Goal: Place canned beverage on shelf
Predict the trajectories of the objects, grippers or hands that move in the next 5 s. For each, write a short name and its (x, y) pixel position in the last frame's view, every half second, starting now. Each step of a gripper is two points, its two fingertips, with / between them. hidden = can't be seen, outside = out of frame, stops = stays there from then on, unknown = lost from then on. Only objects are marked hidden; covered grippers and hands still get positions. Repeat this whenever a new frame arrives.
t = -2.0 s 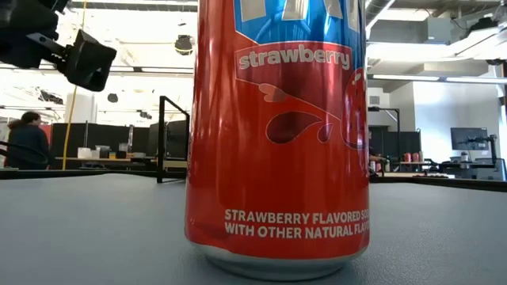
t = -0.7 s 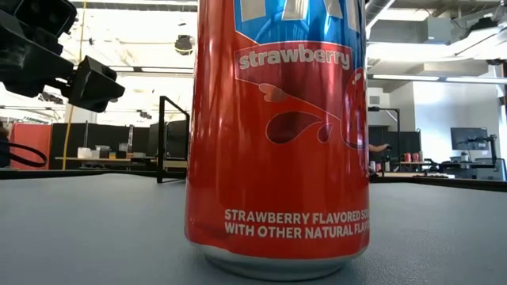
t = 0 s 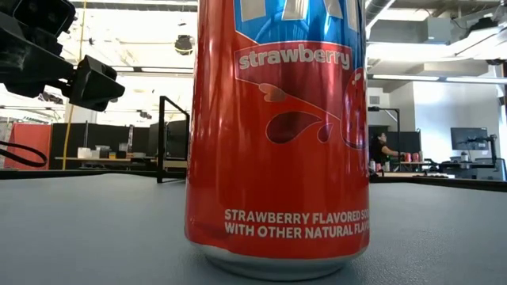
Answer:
red Fanta strawberry can: (279, 127) (279, 127) (274, 126) (275, 126) (274, 123) (294, 51) (287, 38) (296, 78) (301, 106) (309, 123) (315, 130)
robot's left gripper: (121, 87)/(74, 71) (120, 88)/(73, 71) (120, 89)/(73, 73) (120, 91)/(73, 76) (120, 92)/(73, 76) (120, 93)/(73, 78) (120, 93)/(73, 78) (119, 95)/(73, 81) (120, 94)/(73, 80) stops
robot's right gripper: outside outside/(236, 5) outside/(231, 55) outside/(228, 52) outside/(230, 42) outside outside/(265, 6) (289, 56)/(289, 60) (287, 90)/(290, 93) (296, 106)/(301, 108) (302, 117)/(308, 118)

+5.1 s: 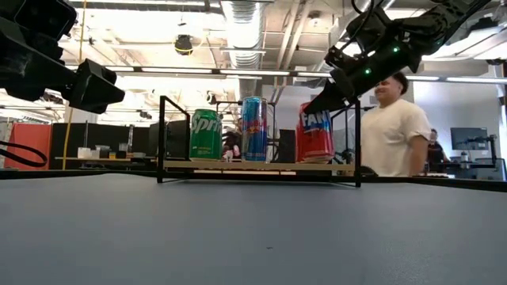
robot's right gripper: (303, 118)/(309, 120) (304, 119)/(310, 120) (303, 124)/(309, 124) (303, 124)/(310, 124) (305, 125)/(313, 124) (304, 124)/(313, 123) (305, 125)/(314, 124) (305, 127)/(315, 124) (301, 110)/(310, 104) (296, 100)/(305, 95) (351, 26)/(350, 57)

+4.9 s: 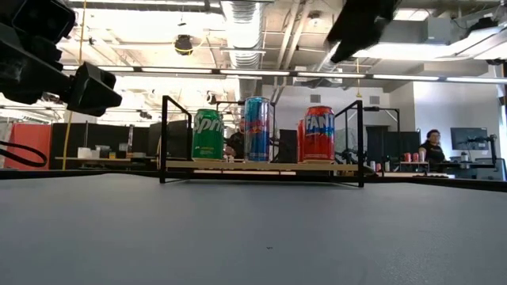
robot's left gripper: (118, 97)/(70, 83) (118, 97)/(70, 82) (117, 96)/(68, 80) (114, 96)/(63, 80) (108, 96)/(52, 78) (106, 100)/(48, 84) (106, 101)/(48, 85) (105, 103)/(47, 87) stops
robot's right gripper: (324, 56)/(327, 72) outside outside outside outside outside outside outside outside outside (288, 85)/(292, 98)

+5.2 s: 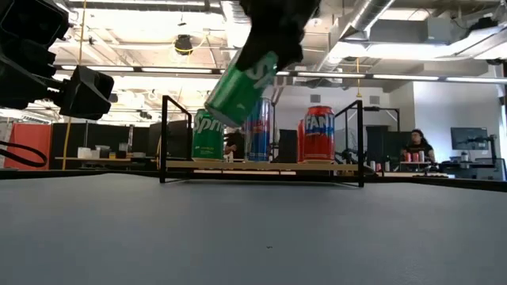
green Sprite can: (242, 84) (253, 118) (253, 142) (246, 146) (236, 146) (243, 147) stops
robot's left gripper: (106, 105)/(48, 92) (127, 114)/(95, 104) (143, 142)/(122, 140) (146, 153)/(122, 155) (145, 153)/(122, 155) (145, 153)/(122, 155) (144, 154)/(122, 154) (172, 126)/(157, 120) (217, 74)/(231, 61) (238, 74)/(256, 54) (242, 104)/(263, 95)
robot's right gripper: (241, 77)/(253, 89) (240, 105)/(258, 118) (246, 139)/(265, 140) (234, 142)/(253, 146) (217, 138)/(238, 143) (214, 123)/(236, 130) outside/(229, 9) outside outside/(365, 19) (356, 18)/(359, 34) (351, 16)/(353, 29)

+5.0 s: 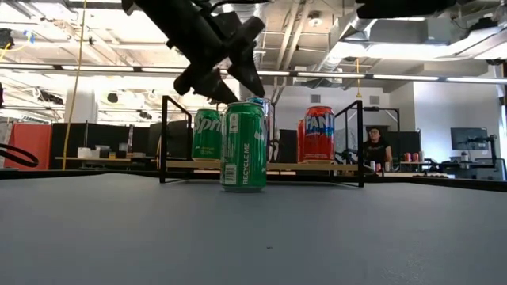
robot's left gripper: (242, 104)/(262, 95) (242, 111)/(262, 105) (245, 106)/(263, 100) (239, 112)/(254, 111) (251, 121)/(250, 119) (245, 125)/(244, 122) (234, 96)/(246, 81) (222, 87)/(240, 72) (226, 114)/(245, 105) (233, 114)/(252, 103) (230, 118)/(246, 110)
robot's right gripper: (352, 15)/(354, 28) (343, 33)/(346, 42) (339, 33)/(343, 43) (339, 33)/(343, 43) (340, 32)/(343, 43) (340, 31)/(342, 43) (340, 31)/(342, 43) (334, 37)/(336, 49) stops

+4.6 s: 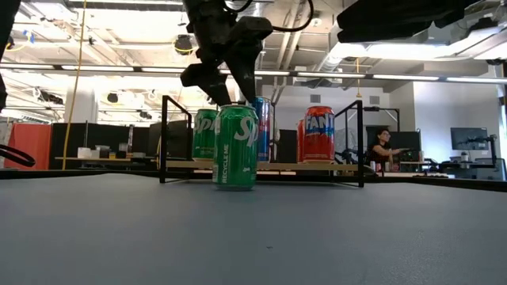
robot's left gripper: (233, 114)/(251, 103) (230, 117)/(245, 110) (228, 120)/(231, 115) (226, 118)/(215, 117) (230, 115)/(225, 112) (239, 91)/(239, 86) (229, 75)/(244, 61) (215, 86)/(230, 78) (218, 91)/(232, 87) (230, 88)/(248, 80) (231, 88)/(255, 76)

